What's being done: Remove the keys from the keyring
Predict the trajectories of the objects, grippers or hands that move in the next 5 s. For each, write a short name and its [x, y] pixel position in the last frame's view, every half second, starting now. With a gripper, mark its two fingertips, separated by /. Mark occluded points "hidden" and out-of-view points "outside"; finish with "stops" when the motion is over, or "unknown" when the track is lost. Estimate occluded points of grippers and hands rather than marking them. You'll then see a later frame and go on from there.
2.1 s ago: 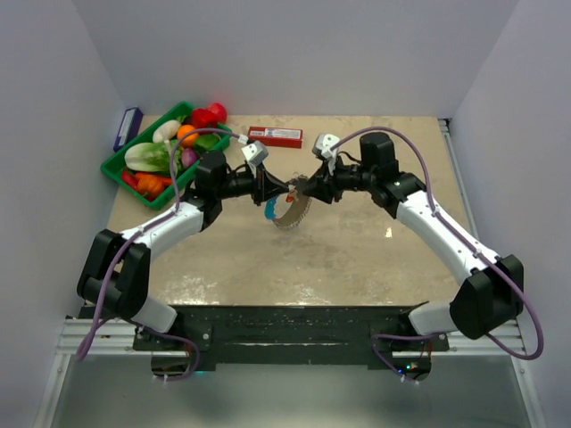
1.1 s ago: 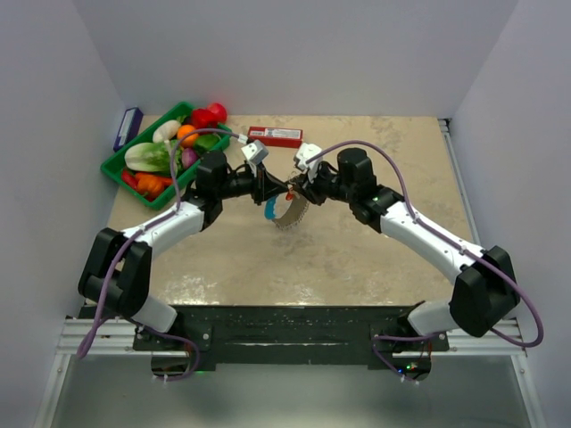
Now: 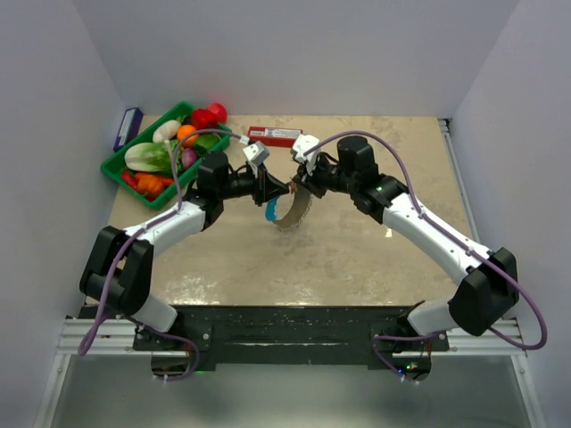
metal keyring holder with blue handle: [289, 205] [289, 205] [288, 208] [288, 207] [288, 205] [286, 202] [285, 201] [285, 201] [285, 202] [281, 200] [279, 199]
robot's right gripper: [294, 179]/[294, 178] [298, 179]/[298, 179] [299, 188]/[301, 185] [300, 182]/[304, 173] [284, 178]/[287, 171] [298, 180]/[300, 177] [295, 187]/[296, 185] [291, 183]/[292, 181] [290, 179]/[292, 177] [301, 210]/[303, 203] [289, 195]/[293, 186]

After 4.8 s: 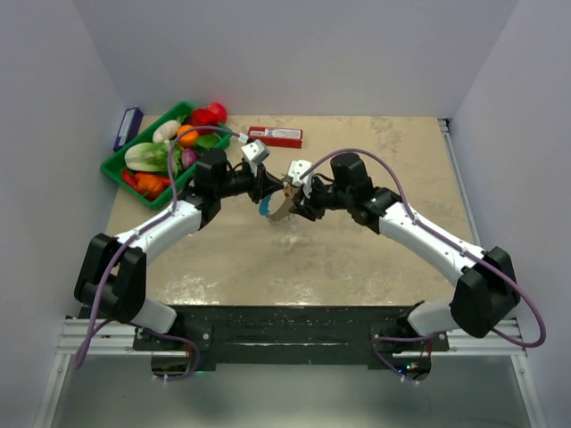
robot's right gripper: [291, 209]/[294, 199] [286, 193]/[290, 184] [280, 195]/[287, 183] [284, 191]/[288, 185] [289, 189]/[289, 189] [291, 188]/[291, 188] [286, 176]/[286, 176] [284, 179]/[284, 179] [282, 162]/[285, 154] [292, 157]/[295, 150] [285, 188]/[287, 179]

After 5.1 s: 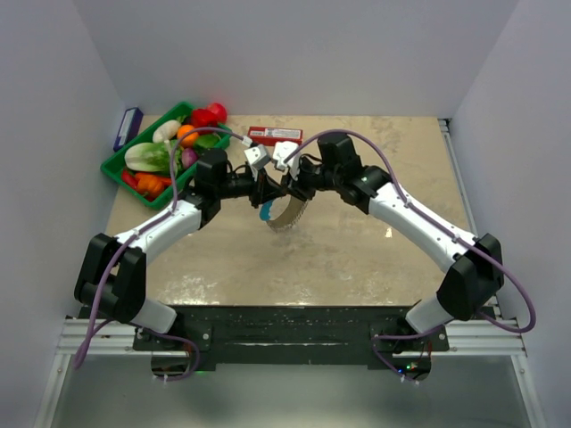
robot's right gripper: [282, 189]/[284, 180] [278, 188]/[281, 179] [280, 188]/[283, 179] [284, 183]/[287, 175] [282, 183]/[284, 174] [282, 185]/[284, 176] [282, 184]/[282, 183] [282, 182]/[282, 182] [294, 172]/[294, 172] [290, 179]/[291, 174] [284, 187]/[287, 178]

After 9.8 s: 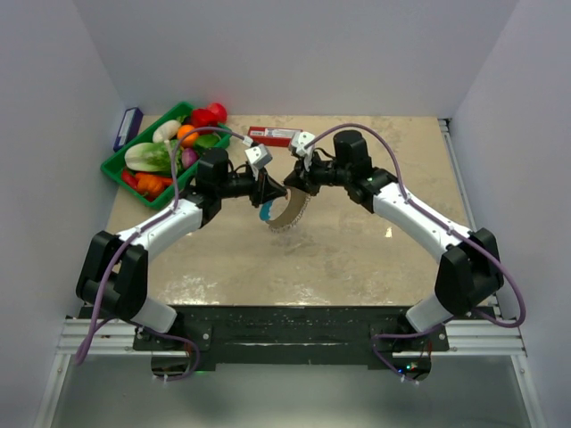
metal keyring holder with blue handle: [286, 205] [289, 205] [289, 208] [290, 210] [291, 207] [293, 207] [294, 208] [294, 207] [294, 207] [294, 208] [297, 210]
robot's right gripper: [286, 181]/[286, 181] [288, 180]/[288, 180] [289, 181]/[289, 181] [289, 180]/[289, 180] [290, 180]/[290, 180] [292, 181]/[292, 181] [293, 181]/[293, 181] [293, 180]/[293, 180] [293, 180]/[293, 180] [293, 180]/[293, 180] [300, 176]/[300, 176]

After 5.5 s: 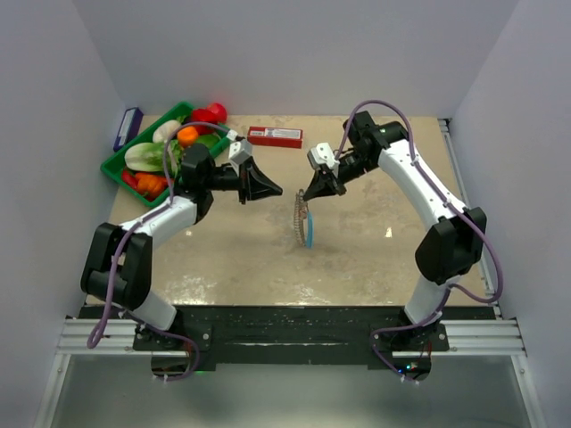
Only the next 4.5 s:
metal keyring holder with blue handle: [302, 219] [306, 220] [305, 218] [305, 213] [305, 211] [304, 210] [302, 207] stops
small red key: [304, 210] [304, 212] [302, 211] [301, 209] [299, 207] [298, 205] stops
robot's left gripper: [282, 191]/[282, 191] [299, 203]/[299, 203] [300, 202]/[300, 202] [300, 203]/[300, 204] [299, 204]/[299, 204] [294, 197]/[294, 197] [295, 201]/[295, 201] [291, 199]/[291, 199] [293, 198]/[293, 198] [298, 196]/[298, 200]
robot's right gripper: [304, 198]/[304, 198] [305, 198]/[305, 198] [303, 194]/[303, 194] [302, 190]/[302, 190] [302, 186]/[302, 186] [301, 184]/[301, 184] [299, 180]/[299, 180] stops

